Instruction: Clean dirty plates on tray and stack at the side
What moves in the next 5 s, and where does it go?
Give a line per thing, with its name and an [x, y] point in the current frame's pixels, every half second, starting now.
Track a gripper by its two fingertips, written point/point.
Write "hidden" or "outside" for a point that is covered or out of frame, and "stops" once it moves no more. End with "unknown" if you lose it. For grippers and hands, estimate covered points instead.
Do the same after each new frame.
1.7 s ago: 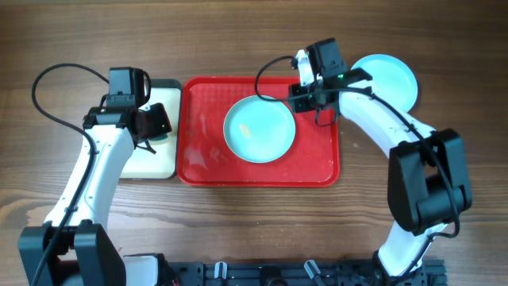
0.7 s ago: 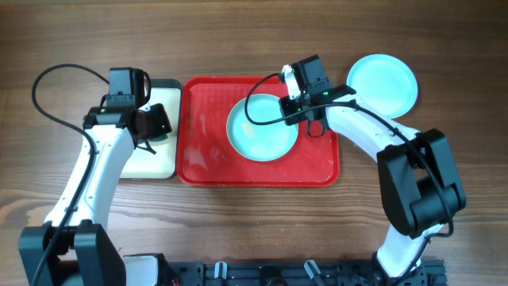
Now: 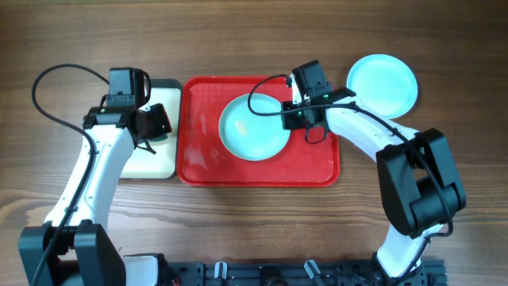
light green plate: [254, 127] [245, 123] [241, 122] [241, 122] [240, 122] [240, 125] [239, 129] [238, 127] [234, 126] stops
green and yellow sponge: [158, 127] [158, 127] [158, 127] [158, 127] [158, 128] [158, 129] [160, 128] [176, 122] [200, 119] [212, 123] [214, 128]
robot's left gripper: [156, 126]/[156, 126] [156, 126]/[156, 126] [156, 126]/[156, 126] [156, 126]/[156, 126] [156, 127]/[156, 127] [156, 128]/[156, 128] [156, 128]/[156, 128] [174, 122]/[174, 122] [209, 114]/[209, 114] [212, 123]/[212, 123] [214, 129]/[215, 129]
robot's right gripper: [288, 118]/[288, 118] [274, 118]/[281, 120] [280, 115]/[287, 115] [274, 115]/[280, 115] [275, 118]/[277, 118] [273, 122]/[274, 121] [273, 122]/[273, 122] [273, 122]/[273, 122] [267, 126]/[267, 126] stops

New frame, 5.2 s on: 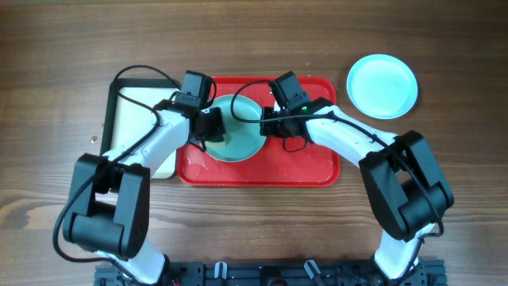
green and yellow sponge: [214, 130] [223, 129] [222, 123] [218, 115] [214, 120] [219, 126] [231, 129] [238, 120] [225, 111] [205, 124] [182, 126]
robot's left gripper: [216, 130]/[216, 130] [225, 129]/[225, 129] [244, 132]/[244, 132] [226, 104]/[226, 104] [214, 121]/[214, 121] [219, 129]/[219, 129] [238, 128]/[238, 128] [243, 120]/[243, 120] [219, 117]/[219, 116] [209, 127]/[209, 127] [232, 128]/[232, 128]

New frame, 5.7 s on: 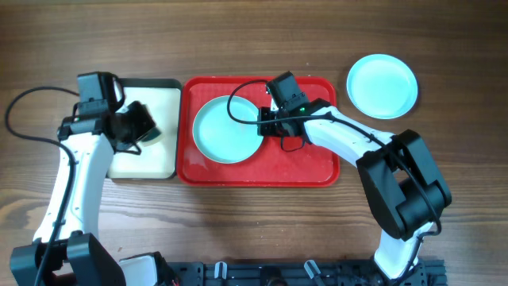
light green plate: [229, 130] [228, 130] [228, 130] [228, 129] [228, 113] [220, 84] [185, 77] [125, 81] [116, 67] [116, 62] [125, 66]
green and yellow sponge: [148, 129] [151, 134] [153, 139] stops
robot's left gripper: [147, 125]/[147, 125] [148, 137]/[148, 137] [145, 141]/[159, 134] [131, 122]/[162, 103] [132, 122]/[162, 103] [132, 122]/[162, 103] [60, 102]/[93, 76] [51, 107]/[86, 80] [59, 108]/[92, 81] [64, 110]/[95, 82] [65, 110]/[96, 82]
robot's right gripper: [262, 125]/[262, 125] [262, 124]/[262, 125] [261, 125]/[262, 125] [261, 125]/[264, 125] [266, 119]/[266, 119] [264, 80]/[264, 80] [224, 73]/[224, 73] [163, 63]/[164, 63] [146, 48]/[146, 48] stops

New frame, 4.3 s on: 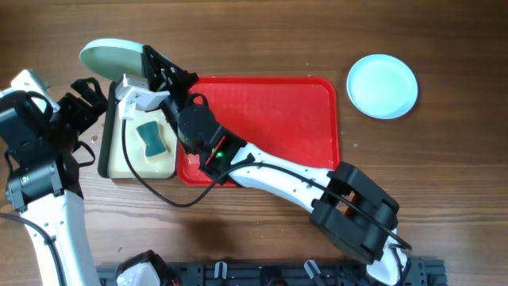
light green plate: [116, 60] [117, 64] [138, 69] [159, 77] [237, 64] [358, 57] [391, 76] [383, 84] [380, 88] [377, 90] [375, 93]
robot's right gripper: [146, 48]/[146, 48] [146, 51]/[147, 51] [153, 49]/[154, 49] [194, 68]/[194, 68] [268, 56]/[269, 56] [418, 64]/[418, 64] [423, 94]/[423, 95] [398, 87]/[416, 98] [363, 94]/[364, 94] [355, 111]/[356, 111] [352, 69]/[388, 80]

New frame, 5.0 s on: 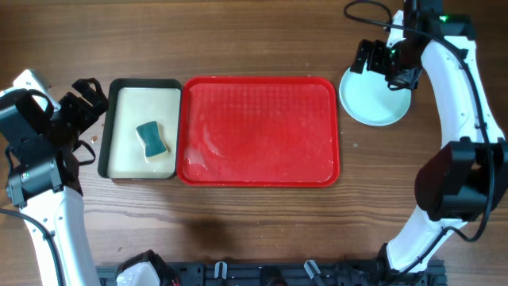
robot's right gripper: [352, 69]/[388, 80] [353, 37]/[389, 48] [355, 35]/[391, 45] outside/[457, 5] [461, 64]/outside [425, 139]/[493, 131] [381, 139]/[429, 133] [358, 148]/[401, 142] stops

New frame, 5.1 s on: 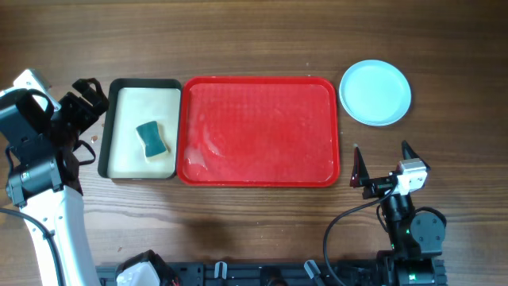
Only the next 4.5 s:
robot's left gripper: [65, 110]/[96, 83] [65, 110]/[96, 83] [70, 117]/[101, 90] [69, 156]/[115, 136] [104, 183]/[147, 173] [91, 140]/[141, 144] [124, 145]/[162, 143] [126, 153]/[166, 149] stops

